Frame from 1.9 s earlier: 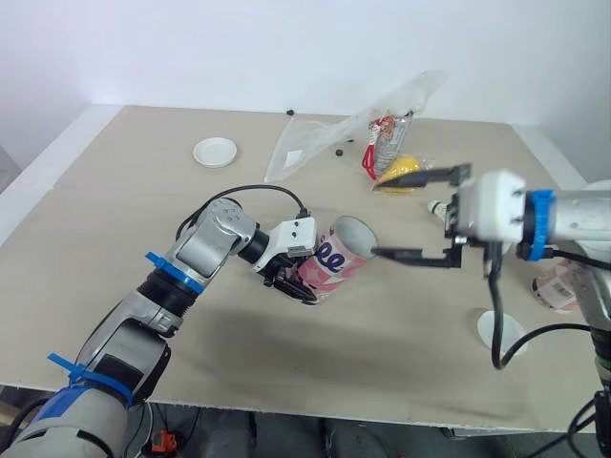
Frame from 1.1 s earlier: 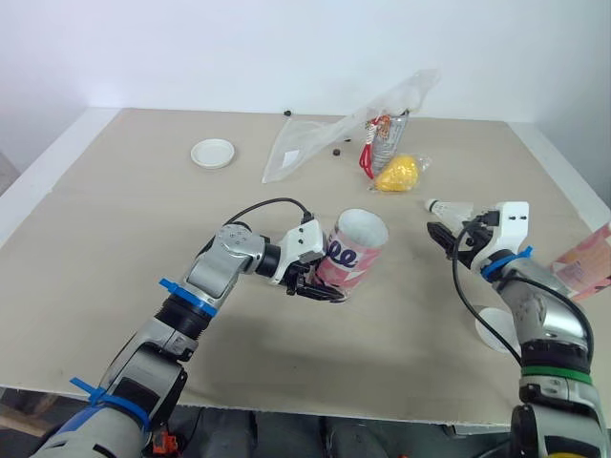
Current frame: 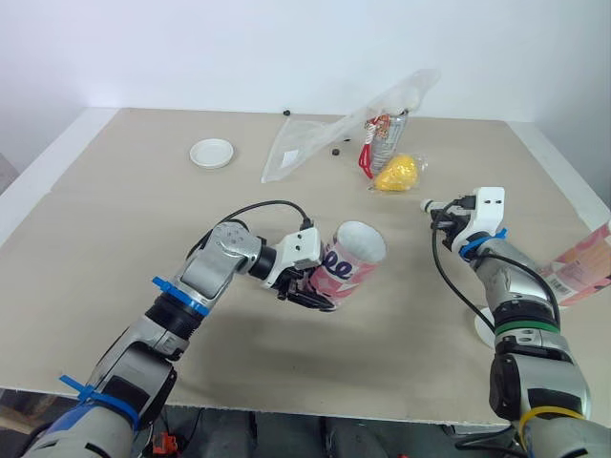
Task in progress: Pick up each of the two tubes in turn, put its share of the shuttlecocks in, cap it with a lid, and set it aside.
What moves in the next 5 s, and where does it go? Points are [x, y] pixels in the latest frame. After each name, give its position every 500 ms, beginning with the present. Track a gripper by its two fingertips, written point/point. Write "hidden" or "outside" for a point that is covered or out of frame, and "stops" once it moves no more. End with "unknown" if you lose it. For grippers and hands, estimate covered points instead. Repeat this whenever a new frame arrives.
pink tube with dark blue lettering: [345, 265] [342, 263] [343, 262] [342, 260] [343, 260] [344, 253] [341, 255] [340, 258] [342, 258] [340, 253] [338, 247]
white shuttlecock: [446, 211] [444, 197] [420, 194] [377, 232] [356, 245] [354, 236] [353, 240] [353, 246] [352, 248] [348, 241] [344, 235]
left gripper: [334, 306]/[342, 271] [328, 305]/[339, 270] [327, 303]/[339, 269] [328, 301]/[339, 266] [328, 301]/[339, 266] [334, 294]/[340, 260] [327, 295]/[338, 261] [321, 297]/[335, 264] [323, 298]/[336, 265] [327, 292]/[335, 259] [331, 287]/[334, 253]
right gripper: [432, 210]/[442, 207] [429, 207]/[435, 203] [411, 217]/[420, 206] [373, 254]/[384, 241] [371, 262]/[370, 212] [393, 248]/[412, 208] [388, 231]/[399, 207] [369, 233]/[369, 223] [358, 248]/[355, 243] [368, 232]/[368, 227] [379, 216]/[381, 211]

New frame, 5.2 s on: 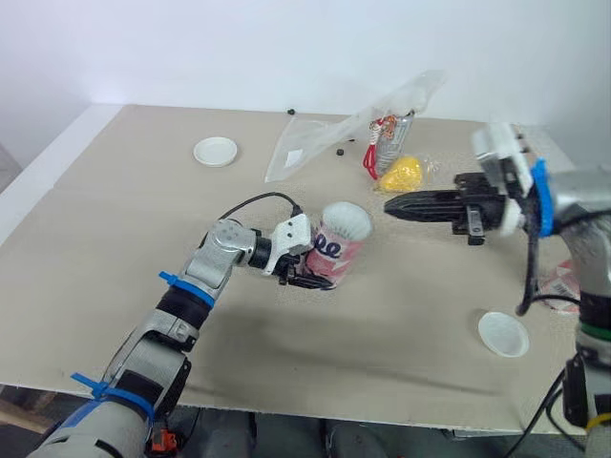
pink tube with dark blue lettering: [337, 245] [336, 250] [339, 258] [343, 267] [345, 268] [346, 269] [349, 267] [354, 265] stops
white shuttlecock: [343, 232] [337, 235] [340, 243] [345, 252] [347, 254] [348, 255] [352, 253] [358, 251] [361, 249] hidden hidden
translucent white plastic lid: [500, 330] [500, 330] [500, 330] [500, 330] [500, 331] [496, 330] [464, 280] [409, 216] [375, 224] [368, 233] [364, 234]
left gripper: [333, 284]/[334, 251] [344, 286]/[336, 253] [347, 296]/[339, 261] [350, 305]/[342, 269] [351, 306]/[343, 271] [351, 307]/[344, 272] [354, 306]/[347, 271] [358, 304]/[352, 269] stops
right gripper: [384, 210]/[386, 204] [402, 245]/[405, 241] [433, 297]/[445, 285] [467, 345]/[489, 319] [471, 358]/[492, 331] [470, 347]/[482, 333] [453, 299]/[457, 294] [413, 244]/[413, 237] [386, 253]/[385, 246] [380, 258]/[379, 252] [378, 259]/[376, 254]

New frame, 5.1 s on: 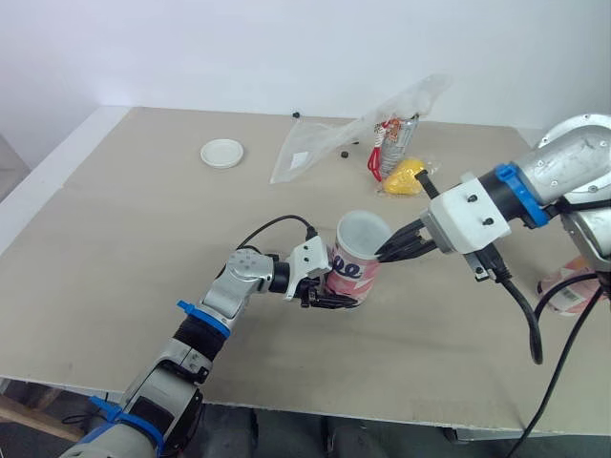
pink tube with dark blue lettering: [356, 264] [356, 263] [350, 267] [343, 271] [341, 272] [340, 273] [340, 274] [339, 277] [339, 280] stops
translucent white plastic lid: [364, 235] [363, 237] [355, 241] [347, 246] [344, 248] [343, 250] [344, 252] [344, 255] [344, 259] stops
left gripper: [358, 302]/[353, 267] [358, 302]/[353, 267] [353, 305]/[347, 270] [348, 309]/[341, 274] [347, 311]/[339, 275] [346, 311]/[338, 275] [345, 312]/[338, 275] [337, 314]/[329, 276] [324, 318]/[313, 277] [311, 322]/[299, 280] [301, 330]/[288, 286]
right gripper: [377, 260]/[375, 254] [382, 280]/[358, 239] [362, 269]/[349, 242] [343, 258]/[340, 246] [332, 251]/[333, 245] [331, 252]/[331, 247] [334, 244]/[335, 239] [342, 259]/[347, 246] [354, 296]/[364, 269] [359, 326]/[373, 288] [338, 332]/[347, 290]

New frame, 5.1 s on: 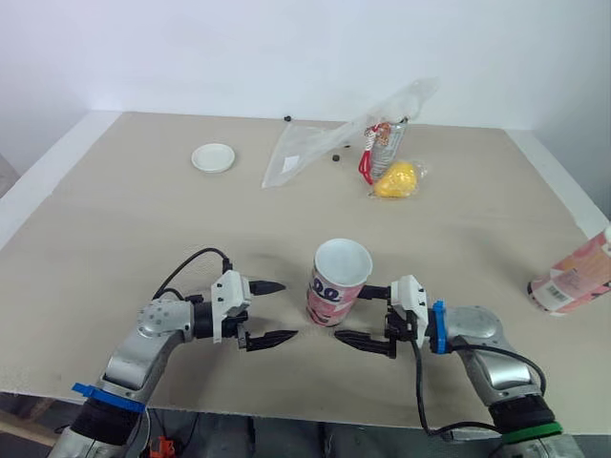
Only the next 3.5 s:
pink tube with dark blue lettering: [338, 282] [331, 286] [327, 285] [361, 280] [446, 270] [531, 260] stops
translucent white plastic lid: [344, 261] [336, 266] [332, 265] [370, 260] [465, 248] [559, 236] stops
left gripper: [299, 331]/[286, 287] [297, 336]/[286, 291] [297, 337]/[284, 293] [301, 336]/[288, 292] [310, 333]/[297, 288] [320, 330]/[306, 284] [316, 328]/[303, 283] [313, 325]/[299, 281]
right gripper: [333, 333]/[342, 290] [313, 331]/[325, 290] [302, 328]/[313, 290] [327, 316]/[343, 287] [399, 294]/[426, 277] [471, 272]/[509, 266] [470, 295]/[511, 290] [469, 317]/[514, 313]

